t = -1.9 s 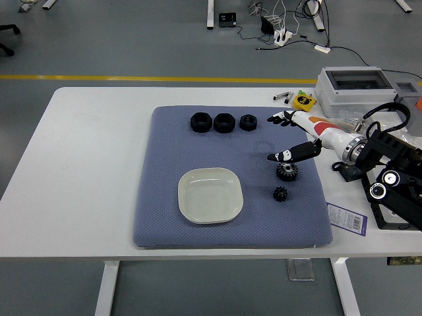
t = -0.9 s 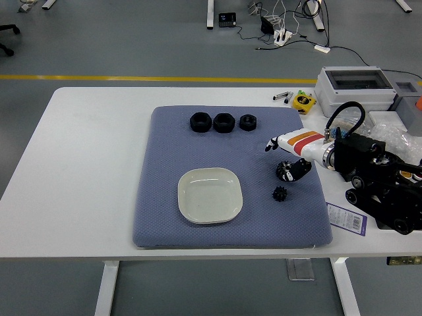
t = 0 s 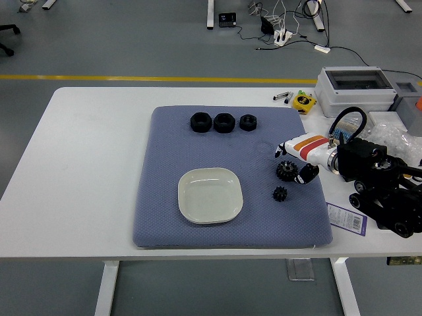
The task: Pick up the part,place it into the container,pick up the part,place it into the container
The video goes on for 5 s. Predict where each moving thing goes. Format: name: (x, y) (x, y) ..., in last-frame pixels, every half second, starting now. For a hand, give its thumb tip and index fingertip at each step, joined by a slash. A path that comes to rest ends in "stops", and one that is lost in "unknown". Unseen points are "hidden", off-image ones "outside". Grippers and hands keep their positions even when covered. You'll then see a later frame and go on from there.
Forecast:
large black gear: (287, 171) (287, 171) (287, 171) (288, 172) (279, 158) (254, 157) (221, 177) (209, 195) (210, 200) stops
five-fingered robot hand: (295, 180)/(276, 157) (298, 180)/(278, 159) (297, 182)/(278, 162) (296, 182)/(278, 166) (286, 168)/(270, 151) (261, 166)/(243, 151) (230, 185)/(210, 172) (219, 207)/(190, 185) (225, 204)/(195, 169) (254, 197)/(230, 162) (278, 199)/(259, 171)

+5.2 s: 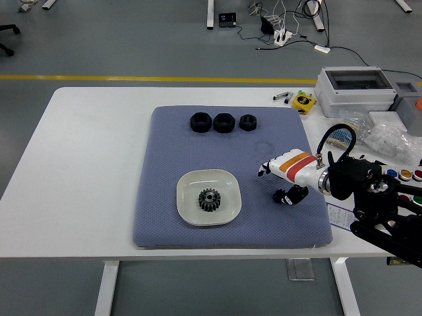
small black gear: (280, 196) (280, 194) (280, 194) (275, 190) (268, 183) (215, 192) (200, 196) (207, 195) (209, 194) stops
five-fingered robot hand: (278, 201)/(258, 175) (280, 201)/(258, 176) (287, 204)/(266, 182) (282, 196)/(266, 185) (275, 190)/(260, 180) (222, 197)/(208, 185) (210, 203)/(192, 190) (216, 201)/(198, 190) (219, 200)/(201, 189) (220, 201)/(201, 189) (221, 201)/(196, 184)

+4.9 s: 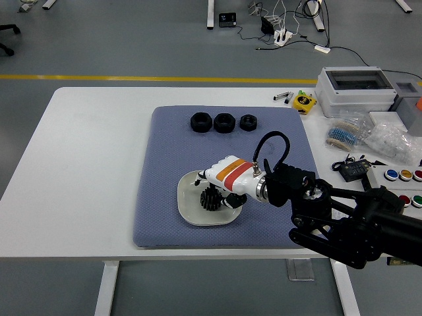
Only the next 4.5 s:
five-fingered robot hand: (221, 201)/(196, 184) (222, 201)/(195, 182) (221, 201)/(191, 177) (222, 198)/(193, 169) (225, 175)/(206, 136) (238, 139)/(234, 96) (282, 98)/(278, 74) (341, 77)/(320, 77) (344, 76)/(322, 76) (339, 76)/(322, 73)

